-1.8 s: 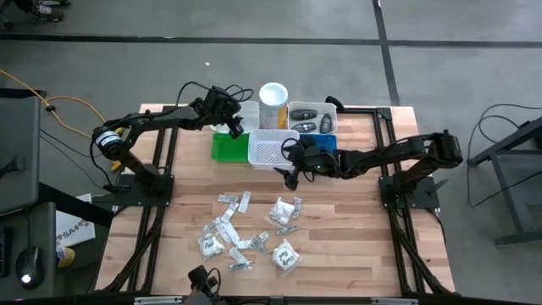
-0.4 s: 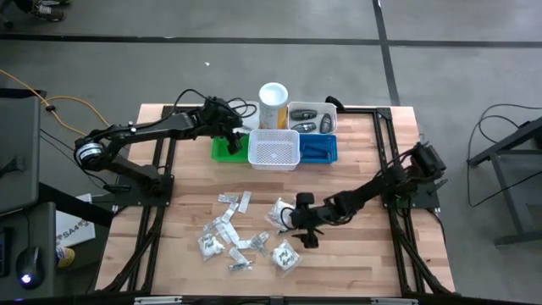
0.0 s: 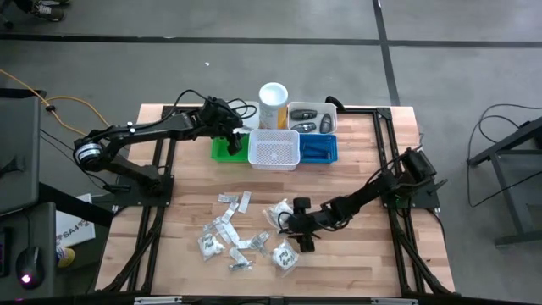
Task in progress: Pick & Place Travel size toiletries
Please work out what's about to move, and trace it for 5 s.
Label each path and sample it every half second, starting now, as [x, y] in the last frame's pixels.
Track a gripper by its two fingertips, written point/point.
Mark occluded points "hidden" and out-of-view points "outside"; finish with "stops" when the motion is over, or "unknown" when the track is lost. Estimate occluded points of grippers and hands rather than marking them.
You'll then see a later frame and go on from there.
small grey toiletry tube: [287, 230] [288, 230] hidden hidden [268, 180] [259, 161] [255, 153] [255, 154] [255, 154] hidden hidden
clear pouch with white contents: [279, 214] [284, 218] [286, 224] stops
robot's left gripper: [243, 126]/[246, 134] [240, 131]/[243, 139] [241, 134]/[244, 141] [245, 137]/[247, 145] [254, 143]/[254, 151] [253, 148]/[251, 157] [255, 149]/[253, 159] [256, 150]/[254, 160] [258, 154]/[257, 161] [259, 155]/[258, 158] [252, 124]/[253, 127]
robot's right gripper: [289, 236]/[287, 223] [292, 235]/[292, 231] [293, 238]/[293, 236] [287, 219]/[287, 217] [276, 191]/[277, 189] [263, 162]/[263, 160] [259, 156]/[260, 154] [259, 156]/[259, 154] [259, 156]/[259, 153] [259, 156]/[260, 151] [269, 155]/[276, 139]

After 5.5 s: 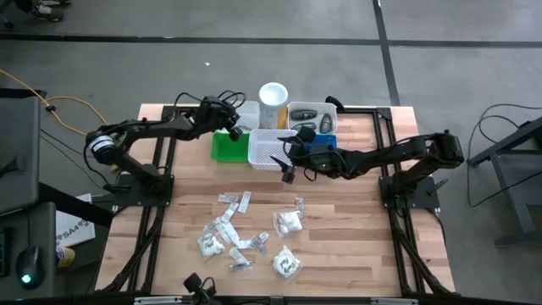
robot's left gripper: [238, 114]/[239, 116] [236, 110]/[242, 118] [233, 134]/[237, 141] [228, 190]/[228, 198] [227, 232]/[225, 242] [236, 255]/[234, 264] [241, 262]/[238, 271] [239, 261]/[237, 270] [236, 258]/[234, 266] [234, 258]/[233, 261] [238, 259]/[237, 263]
robot's right gripper: [271, 155]/[278, 139] [272, 157]/[279, 141] [278, 171]/[284, 155] [282, 197]/[286, 180] [287, 215]/[290, 198] [297, 233]/[298, 215] [300, 236]/[301, 218] stops

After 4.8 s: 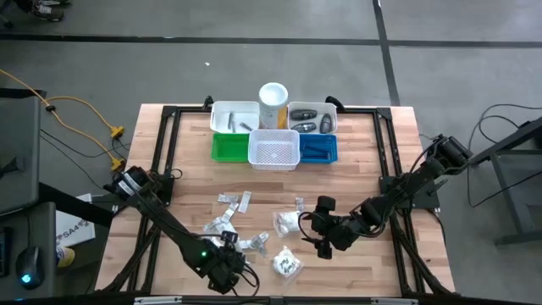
robot's left gripper: [235, 261]/[234, 264] [235, 229]/[234, 232] [227, 162]/[227, 165] [227, 115]/[228, 118] [226, 115]/[228, 118] [223, 118]/[226, 122] [214, 160]/[216, 165] [204, 209]/[205, 215] [202, 230]/[200, 237] [212, 237]/[205, 247] [213, 239]/[208, 246]
robot's right gripper: [302, 238]/[303, 219] [302, 238]/[303, 220] [302, 238]/[303, 220] [298, 229]/[302, 211] [294, 217]/[299, 201] [294, 216]/[299, 199] [297, 215]/[301, 198] stops

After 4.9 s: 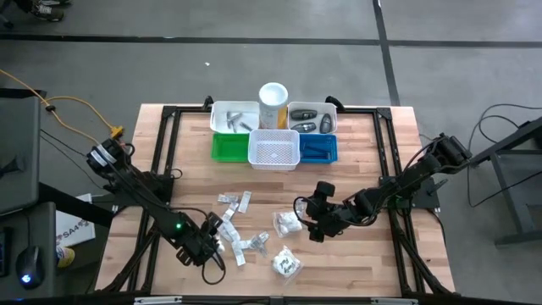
clear pouch with white contents: [213, 246] [218, 247] [220, 242] [236, 190] [265, 157] [269, 155] stops
robot's left gripper: [213, 237]/[206, 246] [213, 247]/[212, 248] [216, 245]/[216, 245] [228, 184]/[228, 184] [261, 156]/[261, 157] [268, 148]/[267, 150] [270, 146]/[267, 151] [268, 139]/[264, 149] [246, 153]/[245, 164] [235, 174]/[235, 186] [222, 198]/[222, 210]
robot's right gripper: [298, 218]/[302, 201] [298, 218]/[302, 201] [299, 218]/[302, 201] [299, 218]/[302, 201] [299, 218]/[302, 201] [300, 217]/[305, 200] [301, 218]/[305, 201] [302, 221]/[305, 204] [300, 234]/[298, 217] [297, 229]/[295, 215] [294, 223]/[294, 223]

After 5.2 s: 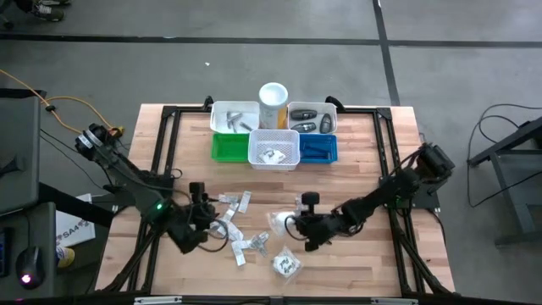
clear pouch with white contents: [282, 223] [279, 167] [279, 154] stops
clear pouch with white contents: [286, 263] [286, 263] [286, 263] [286, 263] [286, 263] [286, 263] [284, 259] [282, 229] [279, 161] [285, 147] [287, 150]
robot's left gripper: [219, 201]/[219, 213] [216, 200]/[218, 212] [216, 201]/[218, 213] [216, 201]/[218, 213] [216, 202]/[218, 214] [216, 202]/[219, 214] [216, 203]/[218, 215] [216, 203]/[218, 215] [218, 179]/[223, 190] [217, 157]/[224, 166] [217, 156]/[224, 165]
robot's right gripper: [291, 219]/[291, 219] [287, 165]/[287, 164] [287, 157]/[289, 151] [291, 194]/[290, 181] [299, 249]/[293, 235] [293, 267]/[286, 254] [290, 259]/[285, 248] [284, 247]/[284, 247] [283, 164]/[283, 164] [287, 149]/[288, 146] [299, 164]/[302, 152]

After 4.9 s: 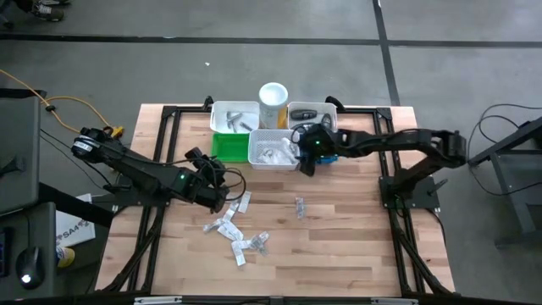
small clear-wrapped toiletry: [299, 208] [299, 208] [299, 208] [299, 208] [298, 208] [296, 206] [282, 190] [268, 181] [258, 180] [257, 180] [254, 174]
robot's left gripper: [217, 156]/[224, 165] [220, 154]/[227, 163] [232, 158]/[236, 168] [238, 170]/[240, 180] [240, 173]/[242, 184] [242, 177]/[244, 187] [256, 183]/[257, 194] [260, 181]/[260, 193] [260, 181]/[260, 193] [260, 187]/[260, 187] [259, 186]/[259, 186]
robot's right gripper: [295, 157]/[298, 147] [310, 193]/[315, 185] [302, 204]/[309, 199] [298, 207]/[306, 203] [293, 207]/[299, 205] [294, 205]/[294, 205] [280, 187]/[280, 187] [264, 184]/[264, 184] [256, 180]/[256, 180] [256, 180]/[256, 180] [256, 184]/[258, 175]

